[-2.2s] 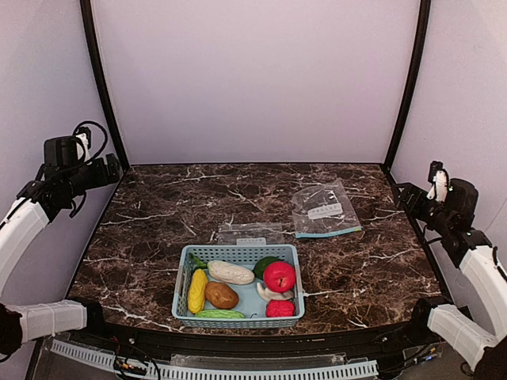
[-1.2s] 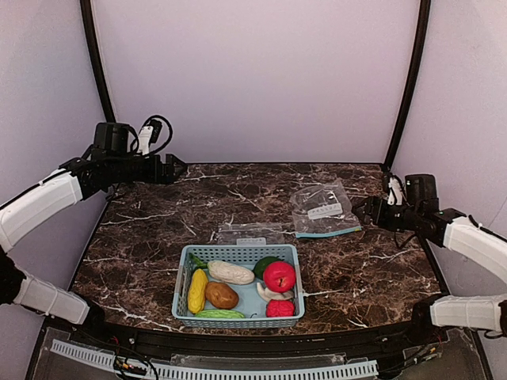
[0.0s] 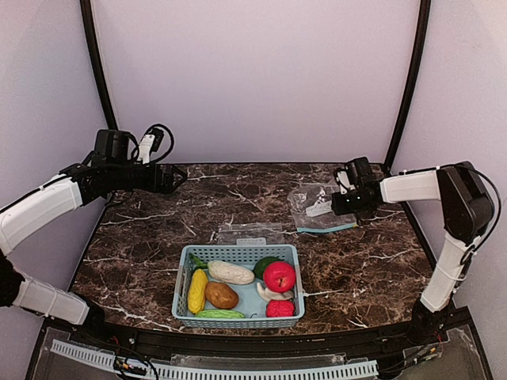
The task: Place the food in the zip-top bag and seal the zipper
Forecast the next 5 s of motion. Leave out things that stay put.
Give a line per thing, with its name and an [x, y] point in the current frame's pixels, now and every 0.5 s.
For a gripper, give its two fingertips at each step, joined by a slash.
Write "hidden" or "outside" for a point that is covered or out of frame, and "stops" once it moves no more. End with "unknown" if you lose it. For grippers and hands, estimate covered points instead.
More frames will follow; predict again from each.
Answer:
clear zip-top bag with blue zipper: [322, 207] [319, 206] [299, 203] [268, 198] [243, 214] [236, 219] [235, 207] [236, 196] [238, 193] [237, 194] [252, 186]
robot's left gripper: [163, 173]/[187, 177] [174, 177]/[196, 184] [204, 182]/[222, 188] [223, 167]/[239, 178] [228, 177]/[235, 193] [234, 190]/[236, 195] [228, 183]/[228, 184] [222, 169]/[222, 169] [221, 166]/[221, 166] [220, 166]/[220, 167] [211, 157]/[219, 173]
robot's right gripper: [332, 207]/[340, 206] [332, 205]/[333, 205] [320, 202]/[320, 202] [289, 197]/[289, 197] [261, 216]/[261, 215] [259, 214]/[259, 213] [280, 194]/[299, 182] [302, 190]/[304, 186] [299, 188]/[299, 184] [296, 177]/[296, 176] [297, 175]/[298, 175]

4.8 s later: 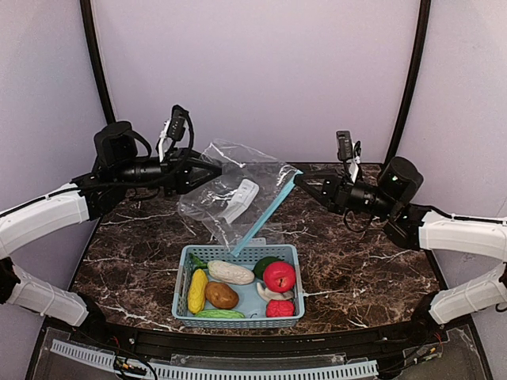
clear zip-top bag with blue zipper: [237, 196] [274, 171] [261, 200] [249, 226] [242, 235] [242, 234] [242, 234] [243, 238] [245, 250] [239, 246] [230, 259]
robot's left gripper: [221, 165]/[221, 171] [186, 136]/[203, 161] [218, 160]/[227, 190] [231, 183]/[233, 212] [239, 200]/[239, 219] [240, 211]/[240, 218] [240, 217]/[240, 218] [232, 192]/[232, 217] [238, 200]/[233, 232] [234, 195]/[227, 231] [244, 213]/[239, 236]
robot's right gripper: [295, 178]/[295, 178] [301, 161]/[301, 161] [267, 203]/[268, 202] [247, 216]/[247, 215] [244, 219]/[244, 218] [244, 220]/[244, 219] [244, 220]/[244, 219] [247, 226]/[247, 225] [252, 224]/[252, 222] [248, 232]/[247, 230] [247, 235]/[247, 234]

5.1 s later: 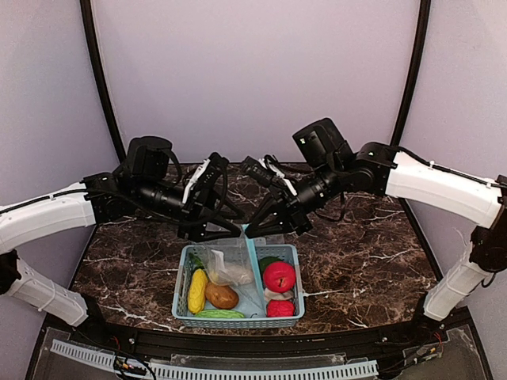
clear zip-top bag with blue zipper: [228, 262] [224, 261] [223, 254] [223, 249] [223, 249] [223, 248] [221, 245] [218, 242] stops
robot's left gripper: [244, 216]/[240, 233] [242, 226]/[242, 227] [237, 210]/[237, 211] [237, 210]/[237, 211] [237, 210]/[237, 211] [237, 209]/[237, 210] [235, 204]/[235, 205] [232, 201]/[232, 202] [224, 191]/[224, 192] [234, 197]/[234, 204] [236, 203]/[236, 204]
robot's right gripper: [247, 235]/[246, 233] [248, 230]/[248, 229] [256, 231]/[256, 217] [250, 219]/[250, 213] [247, 221]/[247, 218] [247, 220]/[247, 218] [246, 215]/[246, 214] [244, 215]/[244, 214] [245, 222]/[245, 220] [247, 228]/[247, 227] [246, 231]/[246, 230]

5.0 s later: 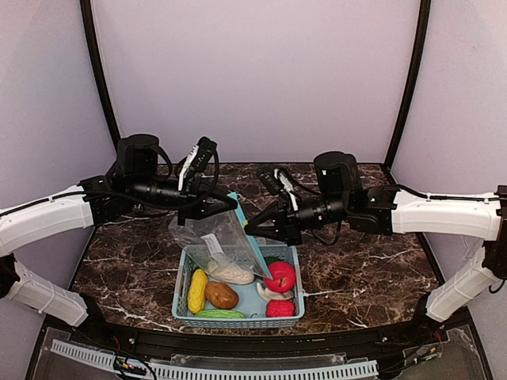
clear zip-top bag with blue zipper: [219, 241] [214, 235] [208, 229] [203, 223] [200, 219] [208, 220] [218, 236] [221, 242] [220, 241] [220, 237] [222, 235]
robot's left gripper: [236, 203]/[236, 204] [232, 196]/[232, 197] [222, 185]/[222, 186] [211, 174]/[211, 175] [206, 169]/[206, 170] [220, 184]/[220, 185] [233, 203]/[233, 204] stops
robot's right gripper: [246, 231]/[246, 230] [244, 228]/[245, 227] [245, 233]/[246, 232] [251, 249]/[251, 248] [254, 258]/[254, 257] [264, 247]/[270, 232] [261, 241]/[267, 230] [258, 241]/[263, 231] [255, 245]/[258, 236] [251, 244]/[253, 239] [250, 242]/[250, 241]

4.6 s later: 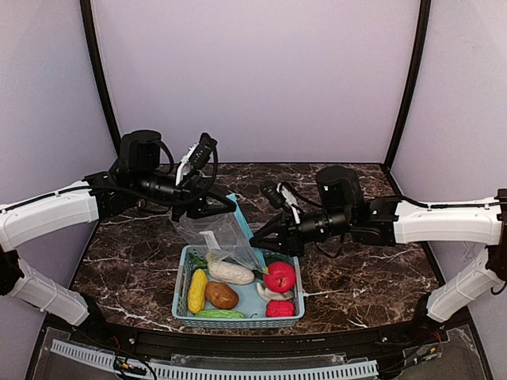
clear zip-top bag with blue zipper: [220, 235] [223, 234] [243, 209] [297, 172] [267, 190] [251, 202] [247, 207] [246, 207] [246, 207] [244, 207] [240, 208]
robot's left gripper: [235, 206]/[235, 207] [237, 201]/[236, 206] [211, 160]/[220, 184] [207, 160]/[223, 177] [233, 190]/[244, 199] [239, 202]/[250, 207] [238, 204]/[247, 207] [232, 206]/[239, 208] [230, 206]/[237, 208] [233, 209]/[237, 210] [228, 210]/[229, 210]
robot's right gripper: [251, 244]/[252, 241] [252, 237]/[252, 237] [276, 207]/[276, 207] [309, 175]/[310, 175] [272, 204]/[273, 204] [252, 206]/[253, 206] [242, 214]/[243, 214] [243, 214]/[244, 214] [242, 210]/[243, 210] [237, 213]/[238, 212] [250, 212]/[250, 212]

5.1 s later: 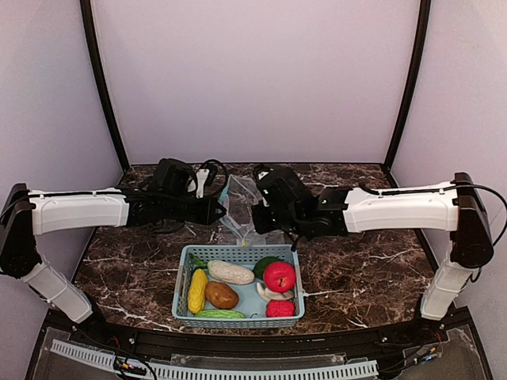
clear zip-top bag with blue zipper: [240, 208] [254, 204] [255, 202] [248, 208] [247, 211] [241, 208] [237, 208] [233, 209] [231, 208] [229, 209] [226, 205]
robot's left gripper: [224, 211]/[225, 211] [221, 205]/[223, 205] [227, 213]/[232, 215] [234, 208]/[245, 210] [229, 212]/[237, 213] [230, 214]/[231, 214] [217, 191]/[218, 191] [224, 207]/[224, 207] stops
robot's right gripper: [259, 209]/[260, 208] [279, 198]/[279, 198] [264, 203]/[265, 203] [255, 211]/[256, 211] [252, 212]/[253, 212] [254, 209]/[254, 209] [261, 199]/[262, 198] [251, 216]/[265, 213] [259, 207]/[280, 198] [237, 269]/[250, 252] [230, 277]/[240, 262]

